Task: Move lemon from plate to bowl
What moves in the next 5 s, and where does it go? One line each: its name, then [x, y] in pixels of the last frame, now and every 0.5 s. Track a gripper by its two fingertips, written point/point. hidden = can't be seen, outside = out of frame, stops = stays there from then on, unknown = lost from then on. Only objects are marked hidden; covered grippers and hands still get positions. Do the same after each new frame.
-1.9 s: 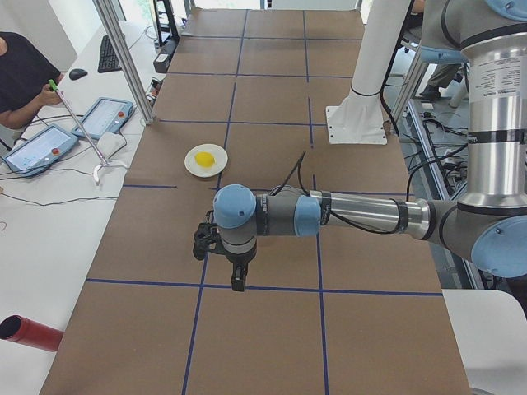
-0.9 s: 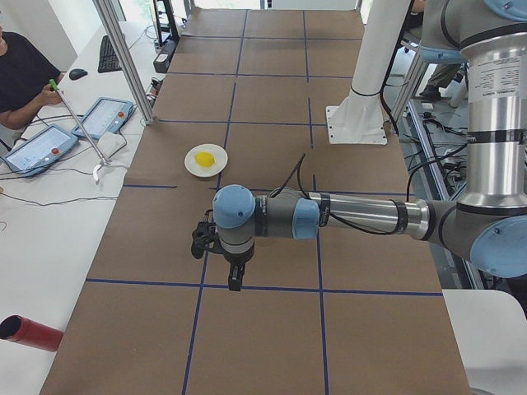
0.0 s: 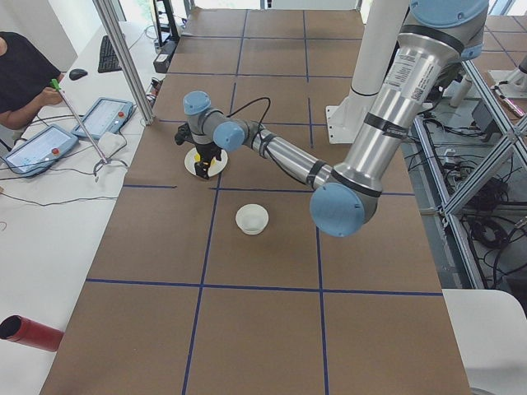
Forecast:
yellow lemon: [204, 159] [204, 159] [204, 159] [204, 159] [204, 158] [204, 156] [205, 156] [224, 178] [244, 200] [257, 215] [256, 214]
robot's left gripper: [207, 179]/[219, 162] [191, 163]/[202, 148] [193, 162]/[204, 147] [196, 164]/[205, 151] [199, 167]/[208, 153] [201, 168]/[208, 157] [200, 164]/[206, 154] [227, 186]/[232, 174] [250, 218]/[254, 205] [255, 223]/[259, 210] [252, 222]/[257, 210]

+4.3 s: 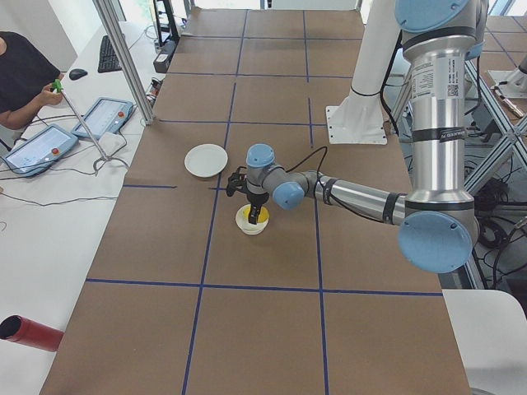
robot's left gripper: [255, 224]/[259, 211] [253, 222]/[257, 209] [252, 224]/[257, 211] [253, 225]/[257, 212] [254, 223]/[260, 206] [247, 221]/[256, 203] [245, 275]/[255, 250] [257, 290]/[262, 260] [258, 288]/[262, 257] [257, 289]/[261, 258] [252, 289]/[257, 257]

